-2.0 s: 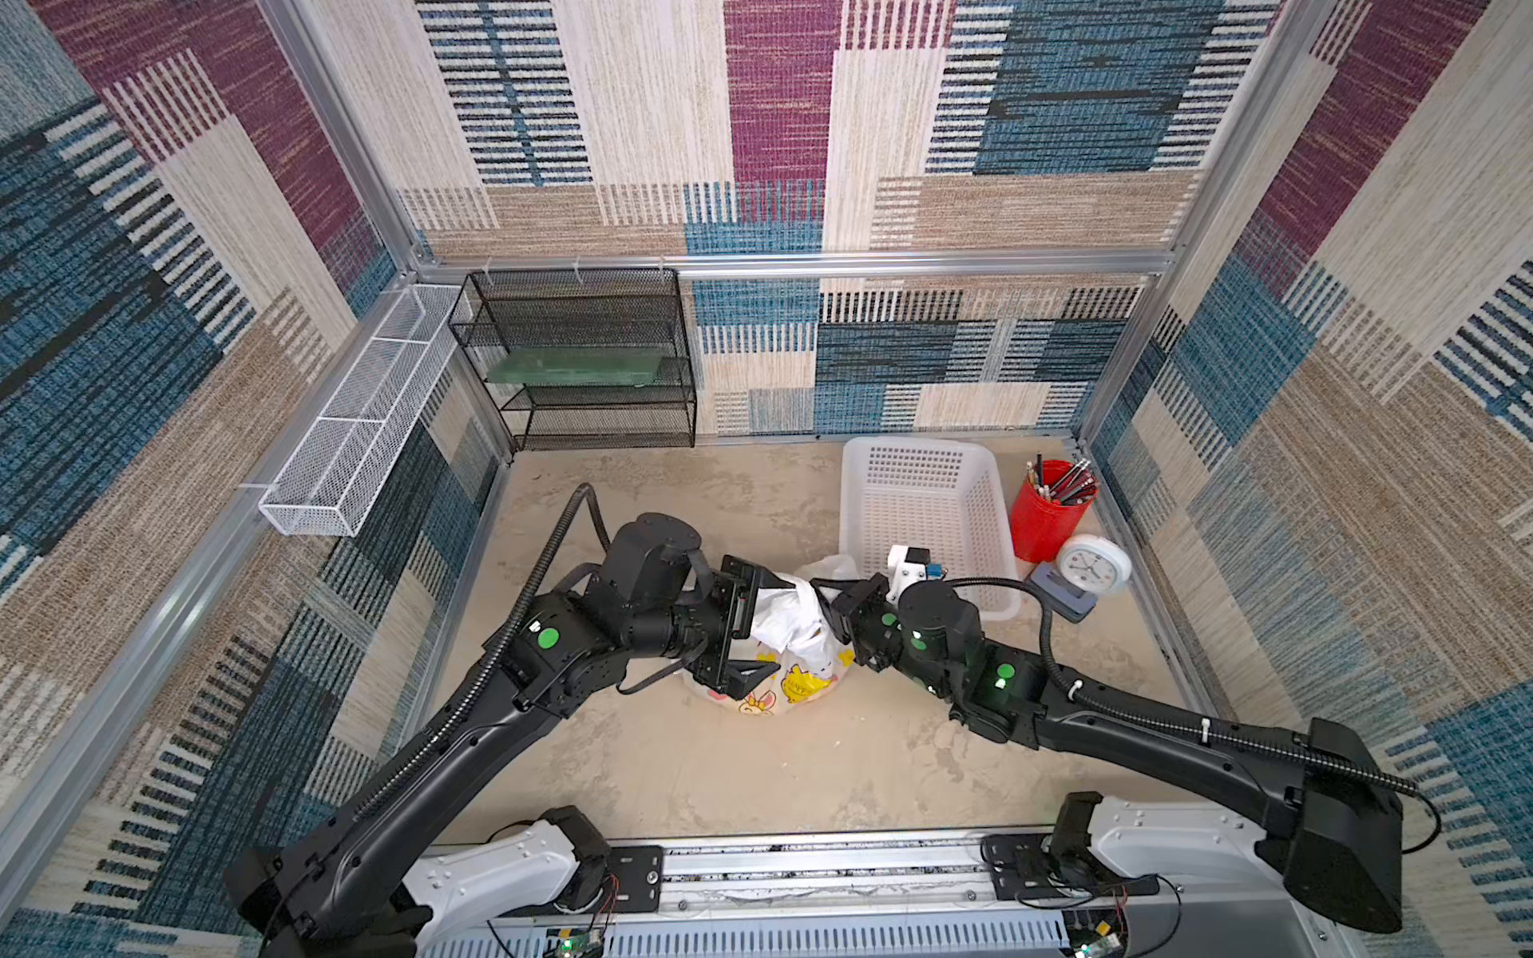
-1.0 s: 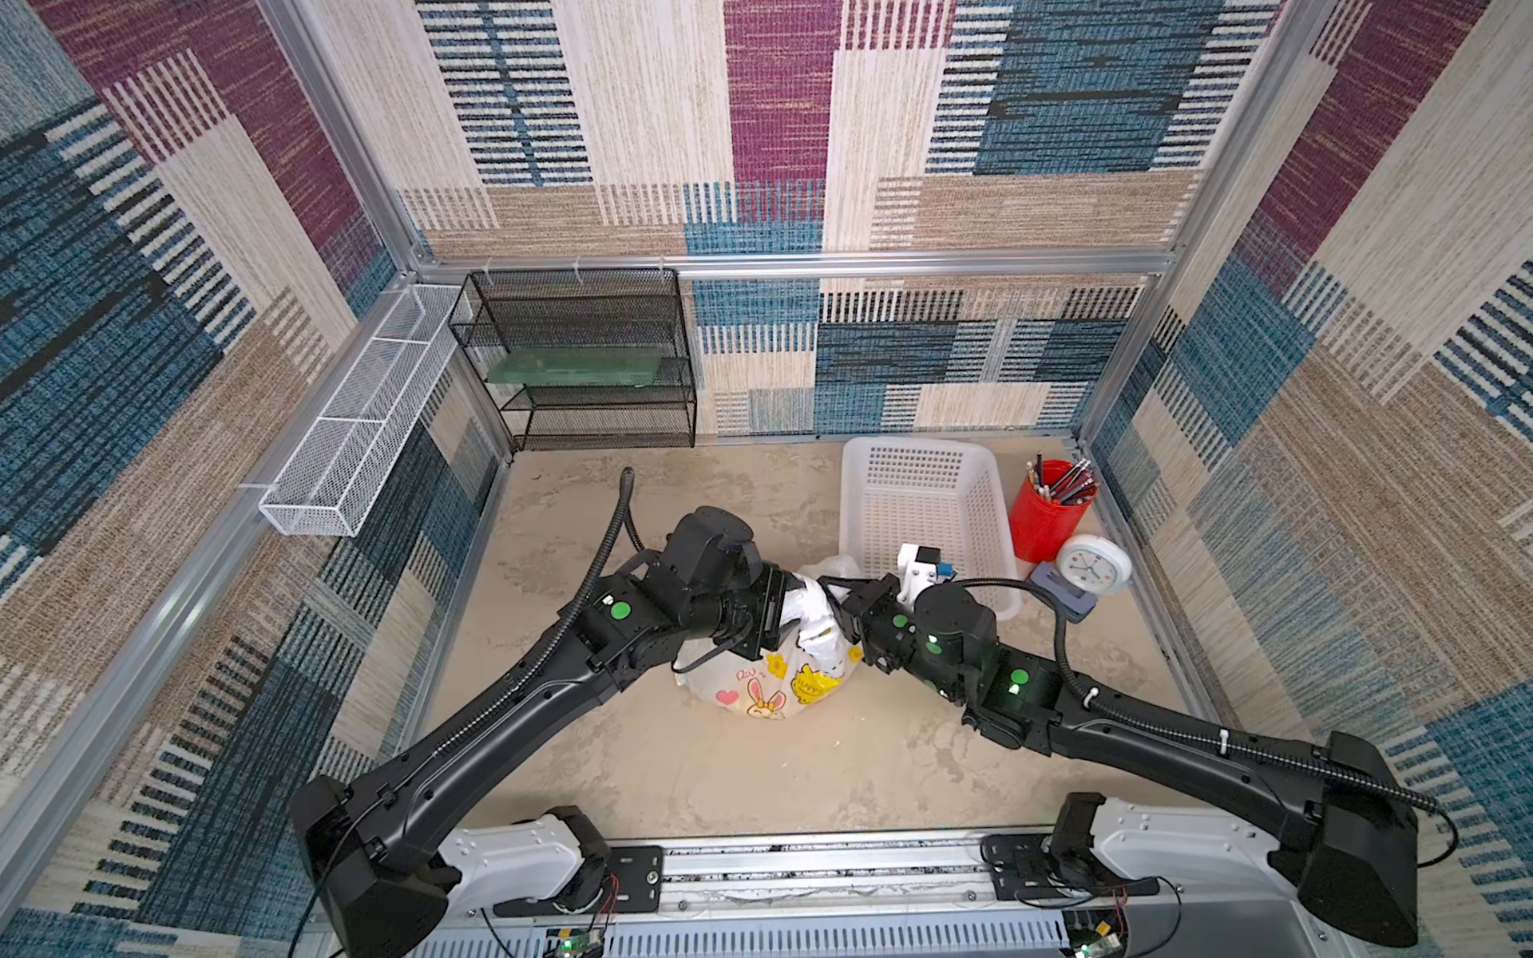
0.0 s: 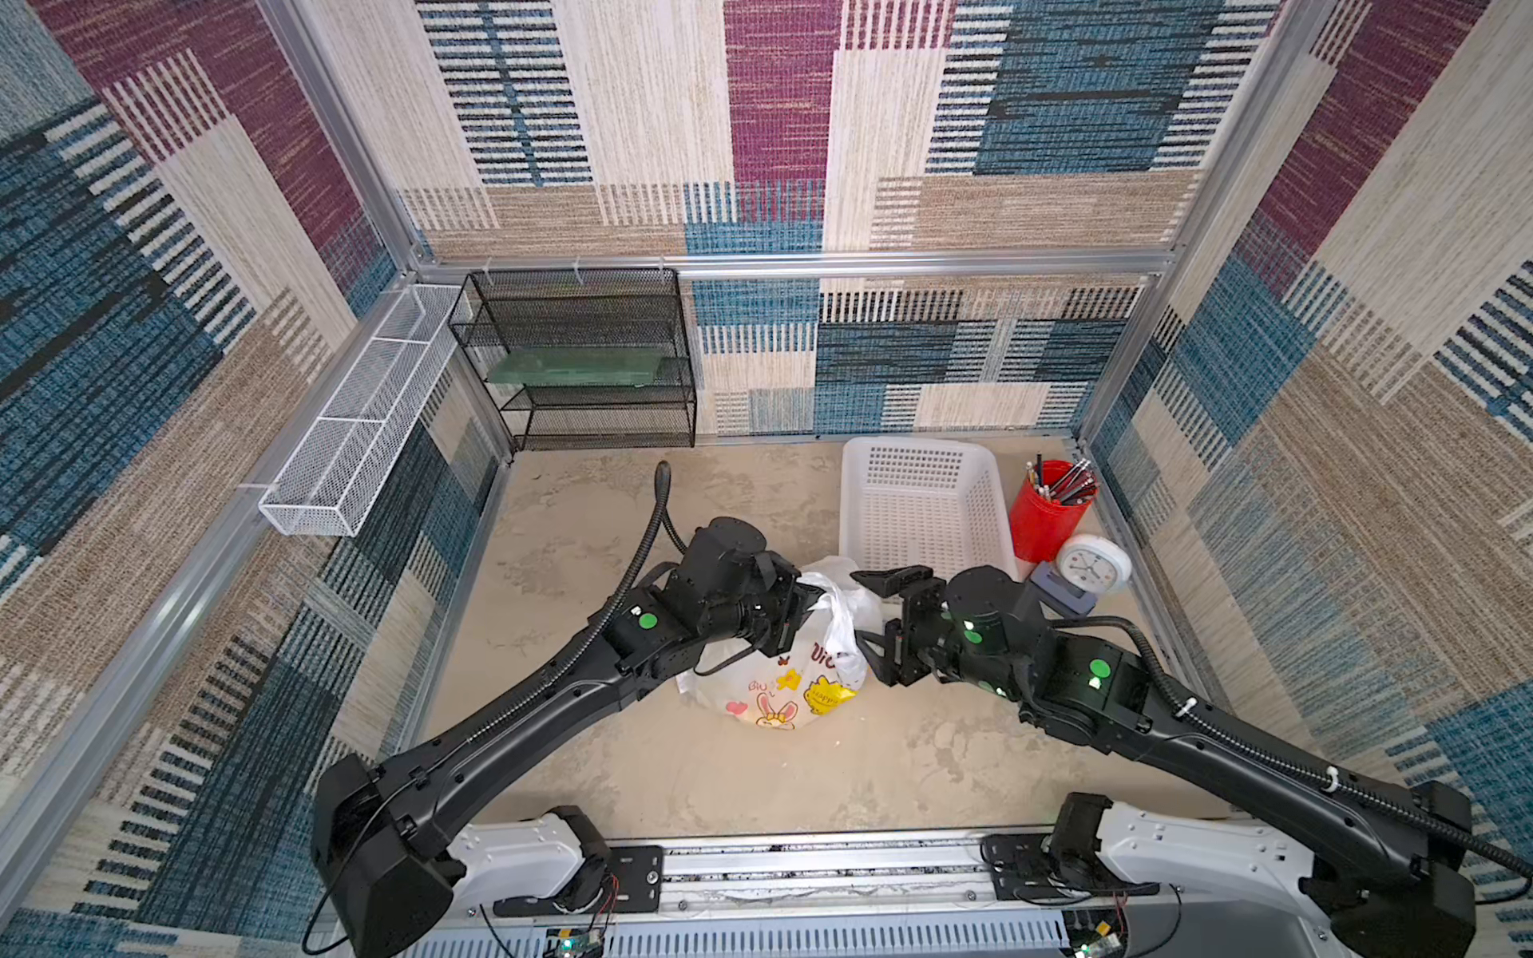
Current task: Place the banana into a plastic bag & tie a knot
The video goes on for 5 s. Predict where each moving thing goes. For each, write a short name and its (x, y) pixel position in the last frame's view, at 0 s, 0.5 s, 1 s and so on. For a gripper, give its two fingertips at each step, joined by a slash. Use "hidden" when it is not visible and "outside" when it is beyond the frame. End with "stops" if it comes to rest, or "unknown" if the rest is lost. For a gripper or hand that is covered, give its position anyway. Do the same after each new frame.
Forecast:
white printed plastic bag: (781, 651) (783, 649) (783, 649) (783, 649) (783, 649) (787, 654) (798, 671) (788, 661) (742, 601) (711, 584) (704, 630)
robot's left gripper: (822, 591)/(822, 591) (818, 591)/(818, 591) (819, 592)/(819, 591) (822, 590)/(822, 589) (826, 590)/(826, 589) (831, 588)/(831, 588) (812, 590)/(812, 590) (785, 645)/(822, 583) (723, 590)/(760, 525) (634, 548)/(664, 478) (674, 623)/(687, 568)
robot's right gripper: (852, 576)/(851, 633) (844, 552)/(842, 612) (847, 561)/(846, 614) (834, 569)/(835, 614) (824, 575)/(826, 611) (821, 590)/(822, 591) (812, 572)/(813, 573) (801, 573)/(801, 575) (780, 528)/(780, 529) (674, 495)/(675, 496) (703, 597)/(703, 597)

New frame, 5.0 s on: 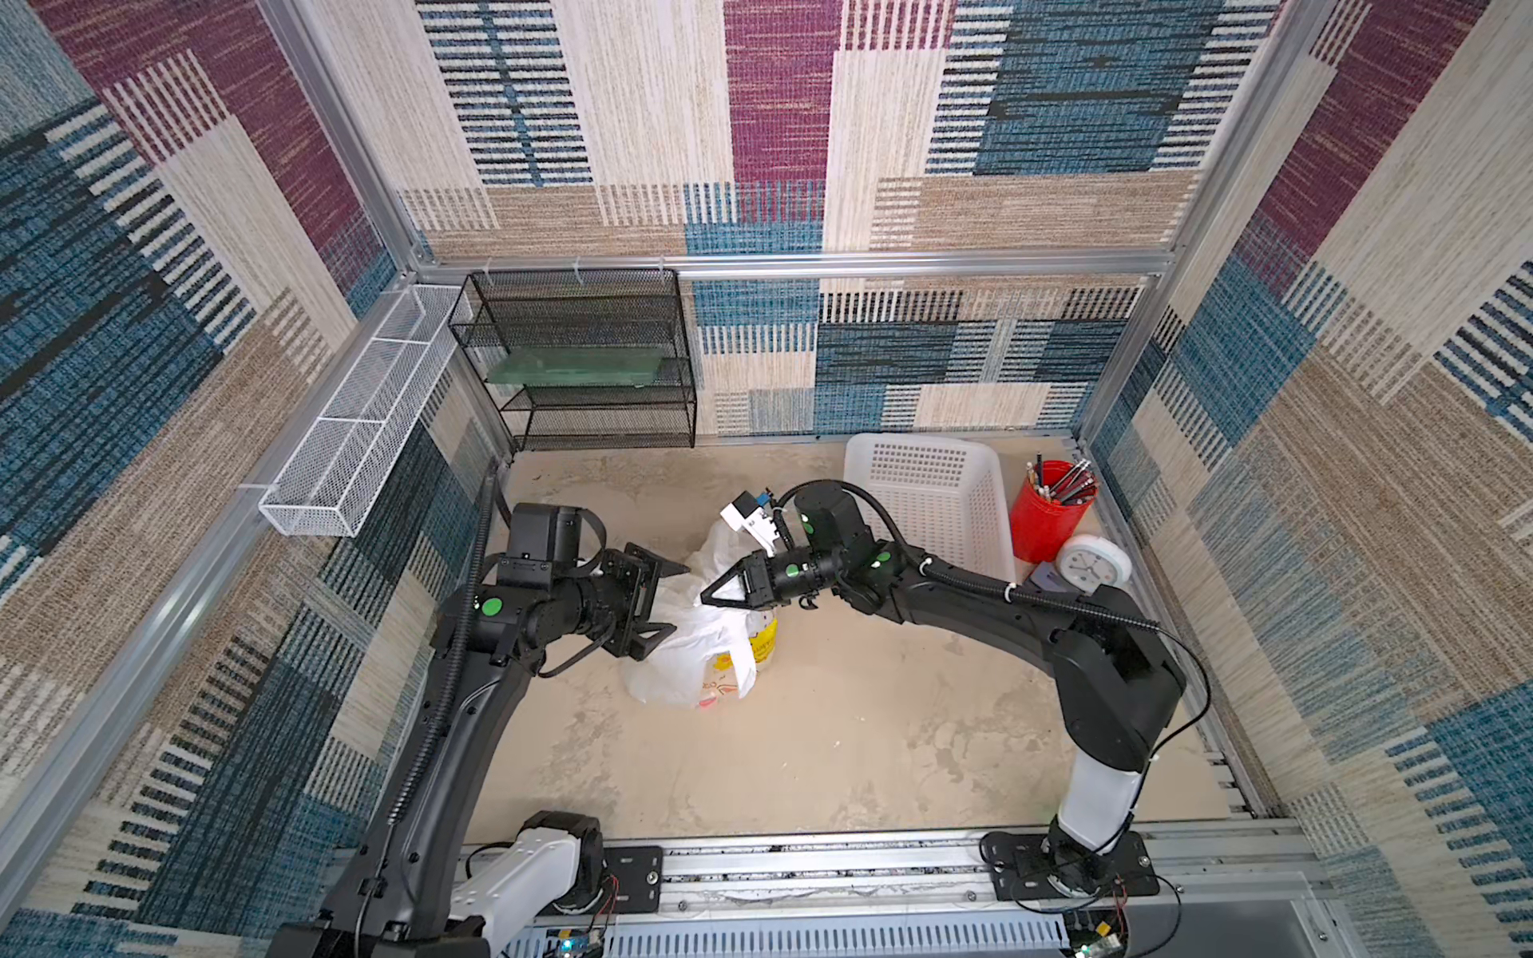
robot's left gripper: (674, 623)/(687, 568) (693, 608)/(705, 558) (711, 598)/(715, 585) (719, 576)/(720, 575) (735, 576)/(735, 575) (720, 568)/(721, 567) (675, 599)/(710, 539) (695, 636)/(699, 600) (705, 630)/(707, 601) (711, 627)/(712, 604) (709, 611)/(709, 607)

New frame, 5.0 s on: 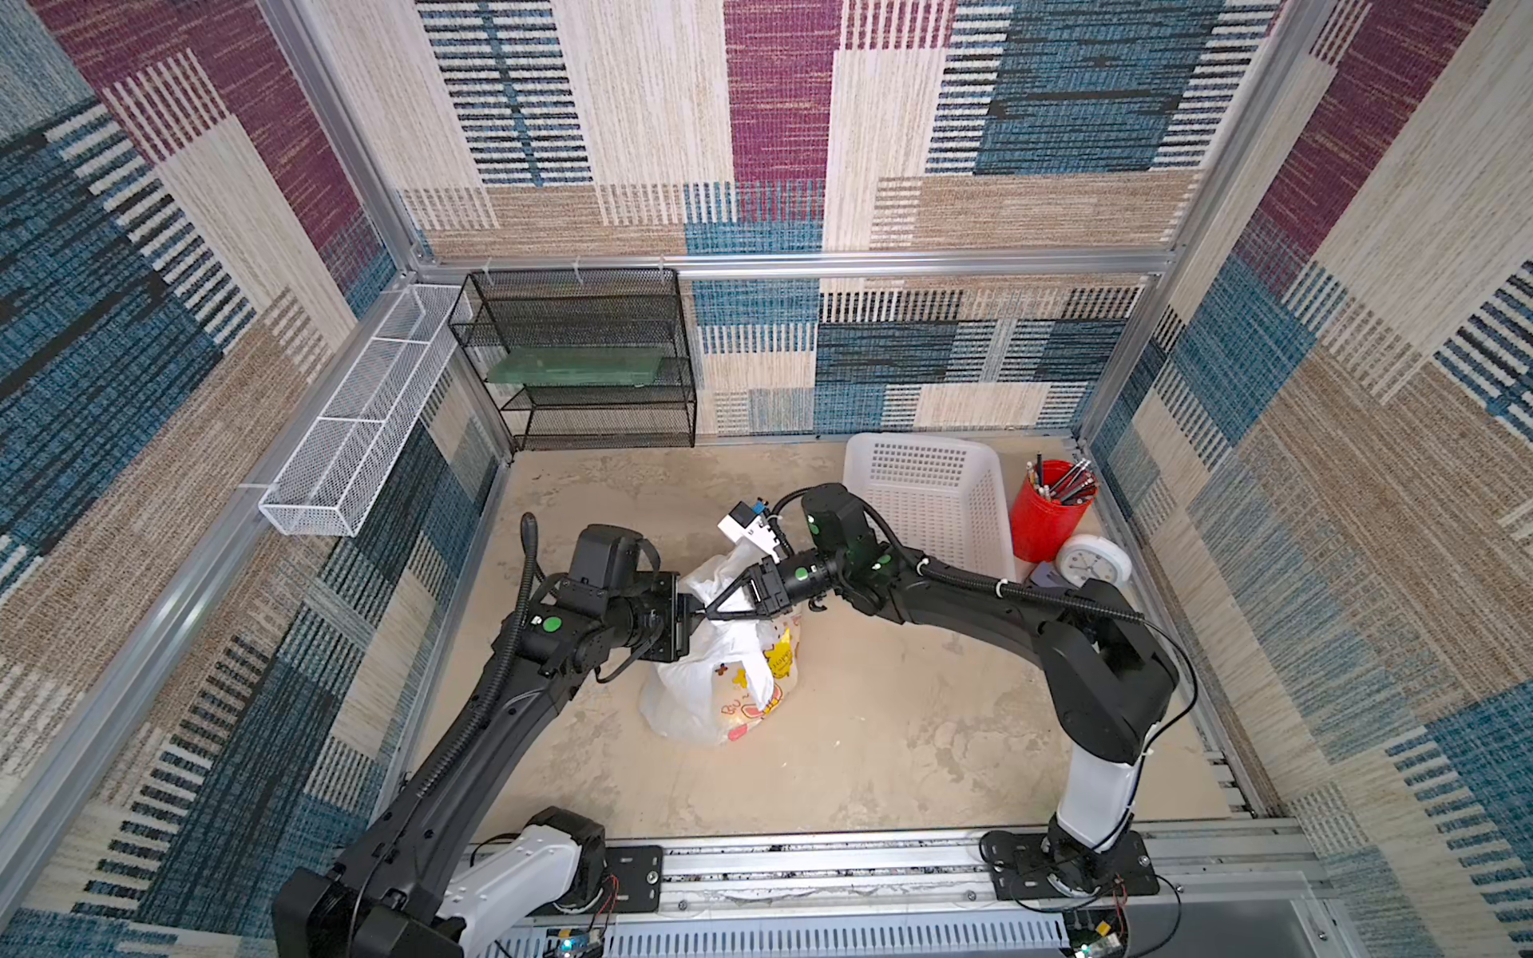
white printed plastic bag: (719, 654) (720, 654) (721, 654) (720, 654) (719, 654) (719, 650) (704, 649) (707, 623) (707, 625) (699, 637) (699, 637)
robot's left gripper: (709, 611)/(709, 607) (708, 605)/(708, 604) (709, 598)/(709, 597) (707, 601)/(707, 600) (706, 594)/(706, 593) (697, 562)/(697, 561) (680, 552)/(680, 551) (661, 531)/(661, 530) (662, 550)/(663, 550) (643, 570)/(684, 512) (656, 555)/(693, 522)
robot's right gripper: (706, 615)/(707, 615) (710, 604)/(716, 605) (759, 624)/(776, 622) (740, 679)/(756, 673) (747, 678)/(749, 678) (776, 673)/(777, 673) (790, 653)/(791, 653) (794, 630)/(795, 630) (781, 652)/(782, 652) stops

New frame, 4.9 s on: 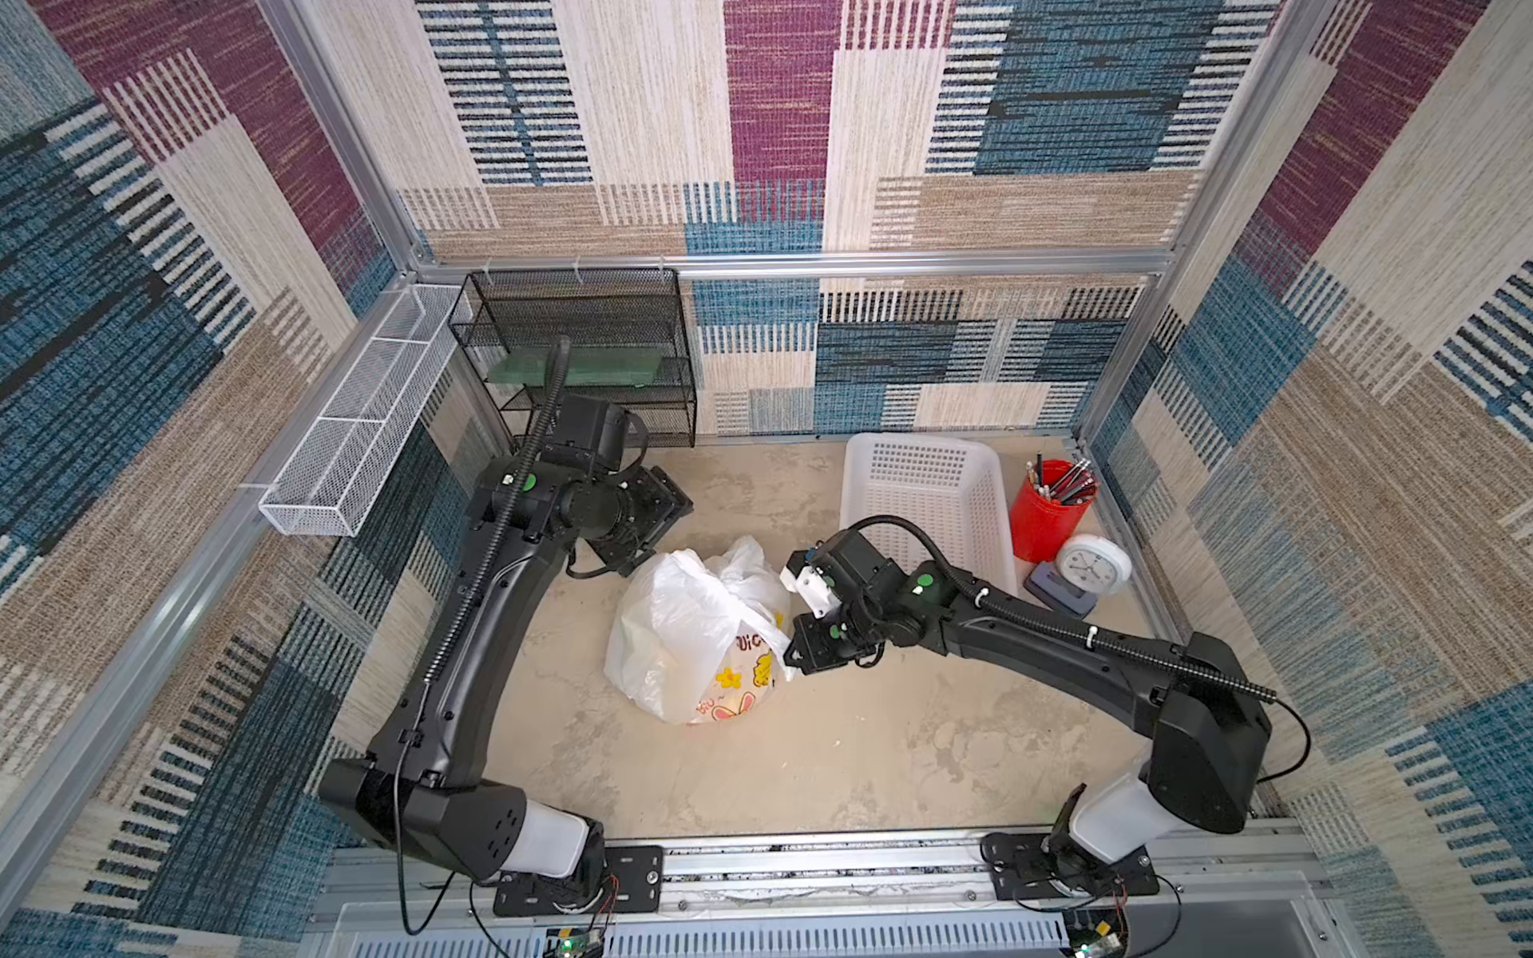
white printed plastic bag: (699, 637) (699, 637) (699, 637) (699, 637) (703, 632) (714, 621) (715, 611) stops
robot's left gripper: (653, 549)/(689, 509) (650, 547)/(687, 532) (667, 549)/(703, 538) (685, 560)/(713, 553) (701, 556)/(702, 556) (644, 499)/(645, 498) (646, 470)/(646, 469) (638, 522)/(686, 484) (560, 574)/(621, 536) (546, 623)/(610, 599) (551, 604)/(608, 582)
robot's right gripper: (785, 661)/(786, 661) (787, 662)/(789, 662) (787, 662)/(789, 662) (789, 660)/(790, 660) (790, 660)/(791, 660) (809, 661)/(811, 661) (815, 658)/(841, 655) (823, 624)/(856, 623) (962, 548)/(1020, 566) (1087, 608)/(1151, 649) (1025, 592)/(1083, 618)

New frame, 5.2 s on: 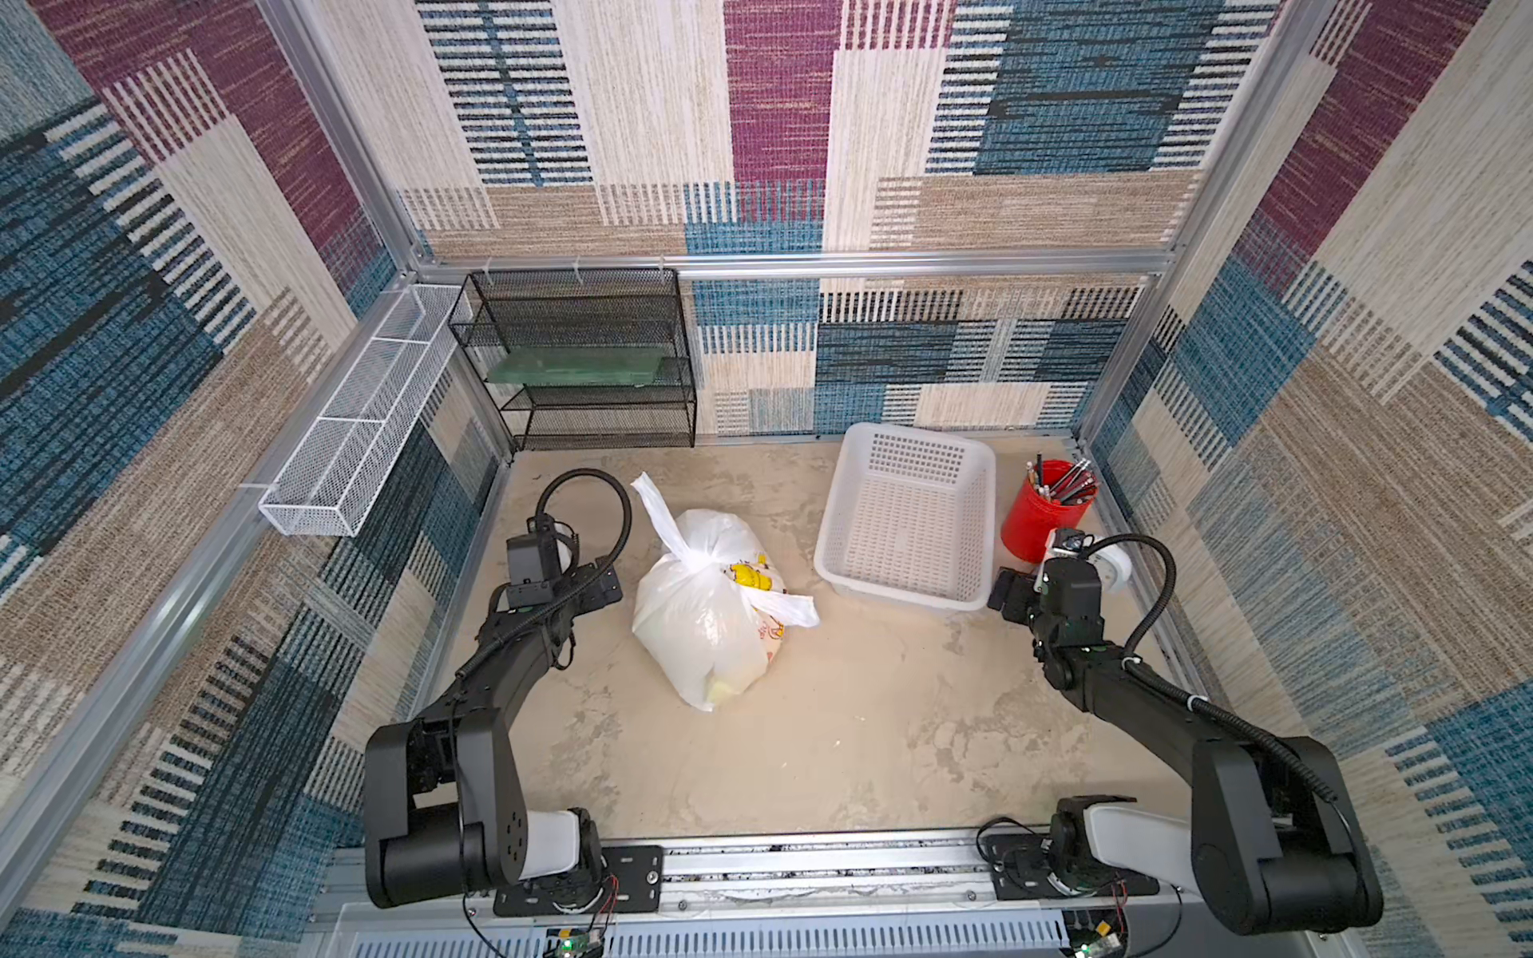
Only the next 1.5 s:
robot's right gripper: (1002, 572)/(1061, 587) (998, 555)/(1056, 560) stops

